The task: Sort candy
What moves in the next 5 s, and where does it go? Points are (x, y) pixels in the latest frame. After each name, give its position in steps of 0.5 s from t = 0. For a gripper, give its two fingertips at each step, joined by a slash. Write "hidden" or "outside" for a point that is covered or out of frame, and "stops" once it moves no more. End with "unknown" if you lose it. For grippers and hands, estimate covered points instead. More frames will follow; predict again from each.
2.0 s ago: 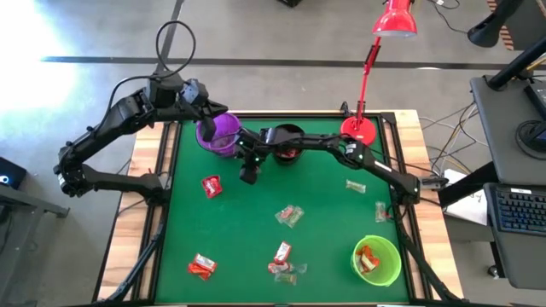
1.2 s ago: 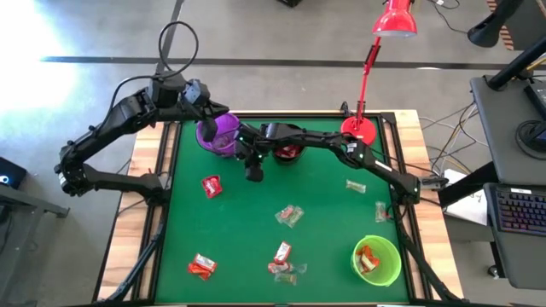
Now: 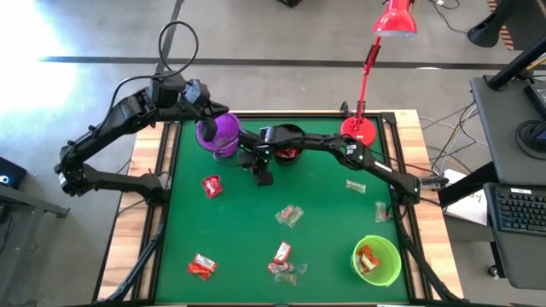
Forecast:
clear-wrapped candy: hidden hidden hidden hidden (235, 136) (226, 127) (223, 139) stops
robot's left gripper: (229, 110)/(229, 110) (229, 110)/(229, 110) (229, 110)/(229, 110) (228, 110)/(228, 110) (228, 110)/(228, 110) (228, 110)/(228, 110) (228, 110)/(228, 110) (211, 131)/(211, 131) (202, 145)/(204, 148) (200, 163)/(204, 168) (204, 183)/(210, 185)
robot's right gripper: (255, 174)/(253, 168) (255, 174)/(254, 169) (252, 168)/(252, 168) (249, 159)/(249, 159) (238, 142)/(238, 142) (227, 130)/(227, 130) (226, 132)/(227, 129) (247, 133)/(248, 127) (289, 97)/(291, 91) (316, 88)/(321, 81) (326, 81)/(332, 73)

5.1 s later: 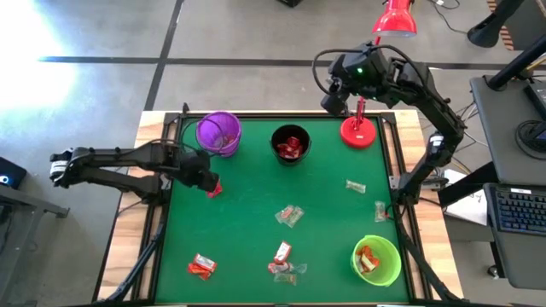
red candy packet: (212, 186) (212, 186) (212, 186) (212, 186) (212, 187) (217, 190) (222, 193) (225, 196) hidden hidden hidden
robot's left gripper: (203, 184)/(209, 186) (205, 184)/(212, 183) (207, 184)/(213, 183) (209, 187)/(216, 186) (210, 189)/(210, 189) (214, 192)/(214, 192) (217, 189)/(217, 189) (222, 193)/(223, 193) (225, 198)/(231, 201) (223, 197)/(232, 202) (224, 199)/(225, 199)
robot's right gripper: (327, 81)/(332, 73) (327, 80)/(333, 73) (326, 94)/(332, 87) (320, 105)/(326, 98) (320, 107)/(325, 101) (320, 107)/(325, 101) (320, 107)/(325, 101) (316, 115)/(320, 109) (318, 118)/(322, 110) (316, 124)/(320, 116) (315, 129)/(318, 122)

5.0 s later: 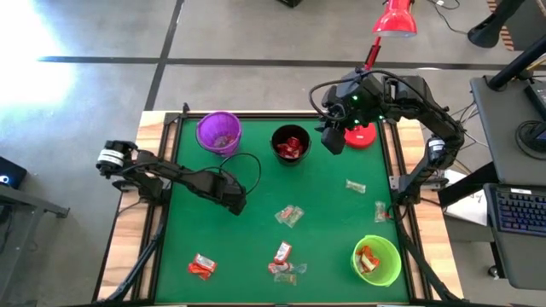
red candy packet: hidden (232, 196) (232, 196) (234, 197) (235, 198) (236, 198) (236, 199) hidden (250, 187) (267, 152) (278, 144)
robot's left gripper: (224, 199)/(225, 199) (227, 205)/(227, 205) (231, 206)/(231, 206) (234, 200)/(237, 205) (229, 195)/(235, 205) (231, 193)/(237, 202) (236, 194)/(239, 201) (237, 200)/(237, 200) (252, 191)/(252, 192) (271, 152)/(271, 152) (282, 138)/(282, 138)
robot's right gripper: (315, 129)/(318, 122) (315, 129)/(318, 122) (309, 137)/(311, 130) (296, 150)/(297, 143) (296, 148)/(297, 141) (299, 149)/(299, 142) (301, 151)/(301, 144) (303, 149)/(304, 143) (303, 147)/(304, 141) (301, 136)/(303, 130) (301, 118)/(303, 113)

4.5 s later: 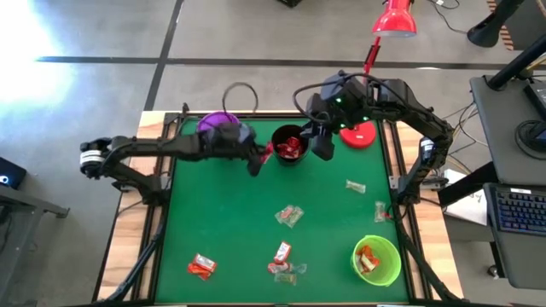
red candy packet: (267, 152) (278, 144) (288, 136) (290, 143) stops
robot's left gripper: (271, 152)/(271, 152) (282, 138)/(282, 138) (291, 135)/(291, 135) (286, 135)/(287, 139) (264, 148)/(265, 154) (238, 156)/(238, 162) (221, 160)/(221, 167) stops
robot's right gripper: (301, 136)/(303, 130) (301, 118)/(303, 113) (305, 111)/(307, 106) (305, 113)/(308, 106) (317, 124)/(320, 117) (314, 139)/(318, 133) (291, 177)/(293, 170) (272, 185)/(273, 178) (274, 207)/(273, 197) (277, 214)/(275, 205) (287, 216)/(285, 208)

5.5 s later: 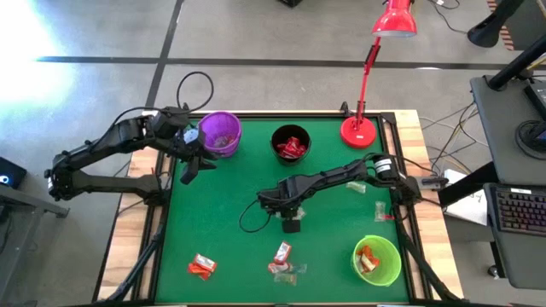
clear-wrapped pink candy: (285, 213) (266, 191) (247, 169) (228, 148) (228, 146) (229, 144) (226, 140) (222, 138) (218, 134) (220, 139) (221, 142)
robot's left gripper: (217, 161)/(217, 168) (216, 160)/(216, 167) (224, 154)/(224, 161) (232, 144)/(233, 151) (234, 144)/(234, 147) (235, 143)/(235, 143) (229, 137)/(229, 137) (210, 135)/(210, 135) (213, 133)/(213, 134) (206, 137)/(209, 142) (203, 158)/(205, 163)
robot's right gripper: (285, 212)/(285, 212) (256, 189)/(256, 189) (235, 151)/(235, 151) (235, 150)/(235, 149) (235, 149)/(235, 149) (235, 148)/(235, 148) (235, 148)/(237, 141) (235, 148)/(238, 140) (238, 149)/(240, 142) (240, 149)/(242, 142) (255, 151)/(257, 145)

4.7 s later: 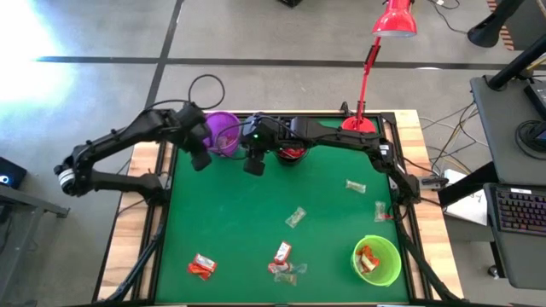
orange and white candy bar: (282, 252) (282, 252) (282, 252) (282, 252) (282, 252) (282, 252) (282, 252) (282, 251) (283, 248) (276, 228) (289, 214)
robot's left gripper: (205, 150)/(208, 154) (203, 165)/(205, 170) (202, 174)/(202, 180) (203, 173)/(204, 179) (204, 173)/(204, 179) (208, 172)/(209, 178) (208, 168)/(211, 173) stops
robot's right gripper: (243, 150)/(245, 143) (268, 155)/(271, 149) (287, 200)/(289, 194) (290, 228)/(290, 222) (288, 233)/(286, 224) (282, 239)/(277, 231) (285, 254)/(279, 247) (289, 254)/(283, 246) (286, 247)/(285, 245) (280, 230)/(280, 230) (292, 215)/(293, 215)

